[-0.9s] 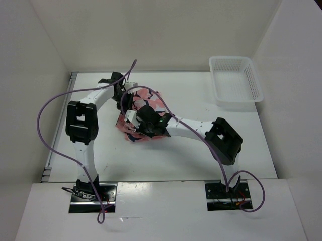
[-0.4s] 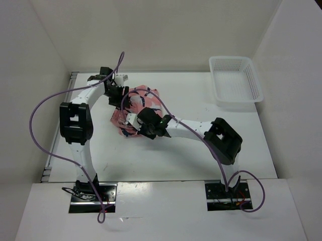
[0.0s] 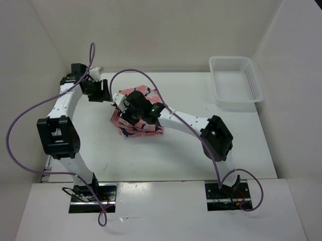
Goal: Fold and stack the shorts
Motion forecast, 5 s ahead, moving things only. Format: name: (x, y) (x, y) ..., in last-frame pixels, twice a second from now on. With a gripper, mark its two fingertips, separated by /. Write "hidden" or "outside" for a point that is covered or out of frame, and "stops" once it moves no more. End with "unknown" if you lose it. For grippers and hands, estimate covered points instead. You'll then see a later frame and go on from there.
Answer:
robot's left gripper: (105, 101)/(113, 101) (108, 121)/(115, 119) (113, 123)/(114, 123) (114, 124)/(115, 124) (116, 124)/(116, 124) (118, 124)/(118, 124) (112, 124)/(117, 123) (109, 104)/(118, 103) (117, 111)/(120, 112) (115, 107)/(122, 108) (113, 91)/(121, 92)
robot's right gripper: (126, 120)/(129, 114) (120, 127)/(123, 122) (120, 125)/(123, 120) (123, 122)/(125, 119) (121, 121)/(121, 121) (115, 125)/(115, 125) (116, 132)/(119, 126) (144, 122)/(144, 121) (154, 128)/(154, 128) (152, 131)/(152, 130) (147, 103)/(148, 102)

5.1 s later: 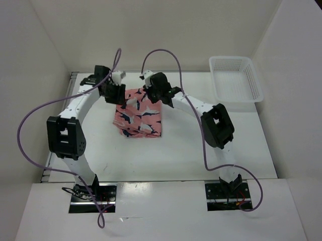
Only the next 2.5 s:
robot's left gripper: (120, 104)/(126, 105) (121, 127)/(127, 128) (120, 127)/(129, 129) (101, 88)/(116, 91) (76, 113)/(92, 110) (75, 118)/(91, 115)
robot's right gripper: (148, 98)/(149, 98) (154, 100)/(155, 100) (155, 99)/(156, 99) (172, 84)/(174, 83) (206, 106)/(210, 105) (210, 110)/(213, 108)

